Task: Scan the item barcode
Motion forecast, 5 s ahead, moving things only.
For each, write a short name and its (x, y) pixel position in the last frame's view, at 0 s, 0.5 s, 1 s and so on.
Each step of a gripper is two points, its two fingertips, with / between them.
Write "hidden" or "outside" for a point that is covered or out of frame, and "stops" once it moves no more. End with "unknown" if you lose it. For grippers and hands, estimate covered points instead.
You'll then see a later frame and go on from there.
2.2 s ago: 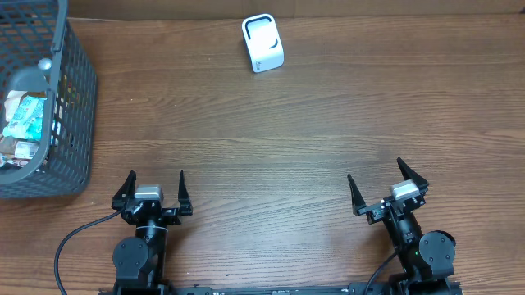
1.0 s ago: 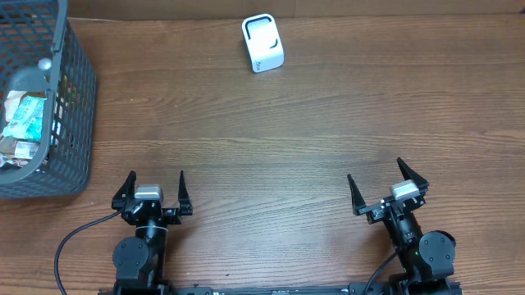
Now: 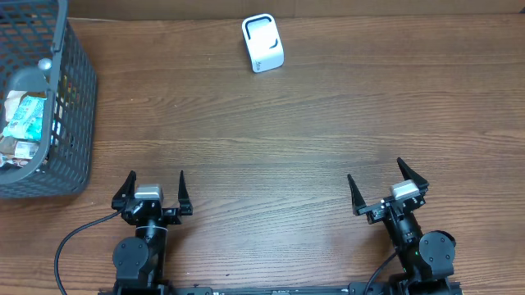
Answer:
robot's left gripper: (135, 174)/(180, 172) (135, 174)/(180, 172) (135, 174)/(180, 172) (132, 174)/(177, 171) (121, 170)/(171, 169) (109, 145)/(164, 147) (149, 131)/(181, 135) (85, 56)/(96, 55) outside/(3, 64) (10, 136)/(38, 103) (40, 156)/(65, 124)

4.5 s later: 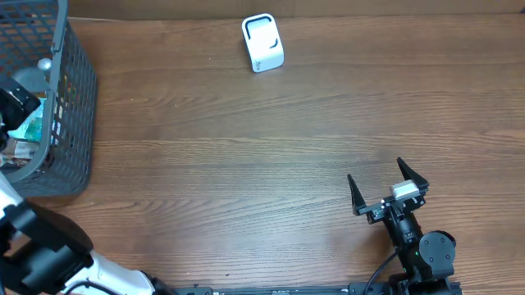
robot's left gripper: (10, 136)/(38, 103) (40, 156)/(65, 124) (45, 157)/(68, 129) (44, 149)/(61, 129) outside (70, 63)/(99, 47) (243, 107)/(270, 110) (291, 125)/(315, 132) (287, 118)/(311, 123) (283, 131)/(306, 135) (283, 131)/(306, 135)

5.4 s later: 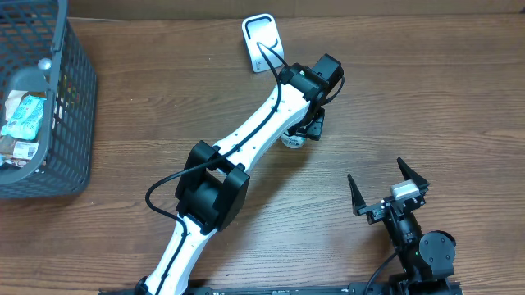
small teal tissue pack: hidden hidden (295, 132) (294, 130) (294, 129) (294, 129) (295, 128) (299, 120) hidden hidden hidden
robot's left gripper: (284, 129)/(308, 133) (284, 129)/(308, 133) (281, 131)/(314, 137) (274, 110)/(313, 115) (268, 116)/(293, 119) (280, 127)/(294, 129) (286, 128)/(291, 128) (287, 115)/(287, 115) (218, 105)/(219, 105) (205, 126)/(206, 126) (207, 134)/(210, 134)

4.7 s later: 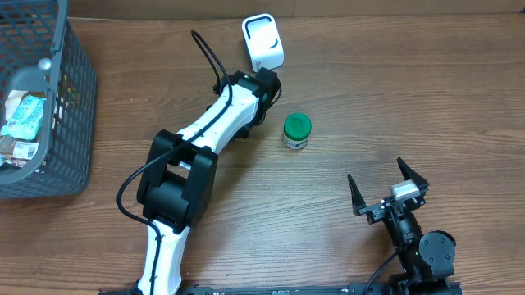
robot's left gripper: (208, 131)/(209, 131) (207, 134)/(214, 135) (203, 134)/(220, 137) (191, 120)/(204, 119) (160, 121)/(184, 112) (176, 115)/(192, 109) (177, 119)/(180, 118) (173, 121)/(174, 121) (172, 131)/(176, 131) (173, 132)/(178, 131) (175, 140)/(188, 138)

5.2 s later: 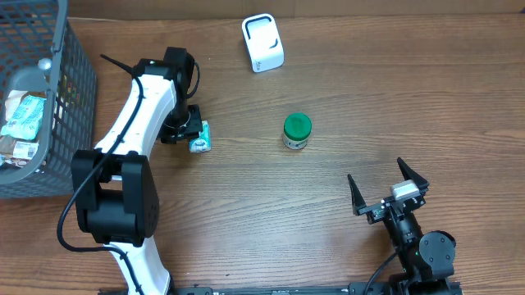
small teal tissue pack: (199, 137) (199, 137) (199, 137) (200, 137) (202, 137) (202, 138) (199, 135) (189, 118) (194, 116) (194, 129) (195, 137)
robot's left gripper: (175, 142)/(189, 140) (176, 138)/(188, 134) (181, 136)/(190, 133) (183, 142)/(195, 138) (188, 142)/(199, 138) (189, 139)/(200, 136) (193, 137)/(193, 137) (185, 118)/(185, 118) (190, 118)/(190, 119) (188, 133)/(188, 133) (194, 137)/(196, 138)

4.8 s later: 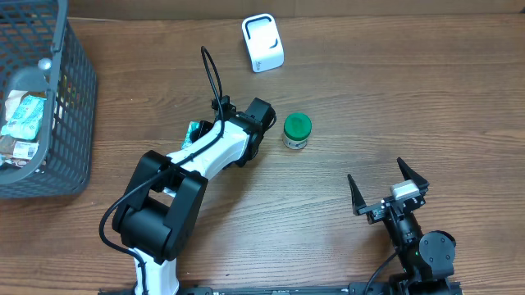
small teal tissue pack: (194, 137) (196, 137) (193, 140) (193, 139) (194, 141) (195, 142) (195, 143) hidden hidden hidden (199, 147)
robot's left gripper: (192, 136)/(192, 136) (195, 136)/(196, 136) (191, 138)/(192, 138) (191, 138)/(192, 138) (193, 139)/(196, 140) (192, 139)/(199, 142) (190, 142)/(199, 145) (197, 145)/(206, 147) (194, 131)/(219, 137) (183, 133)/(220, 144) (194, 146)/(213, 151)

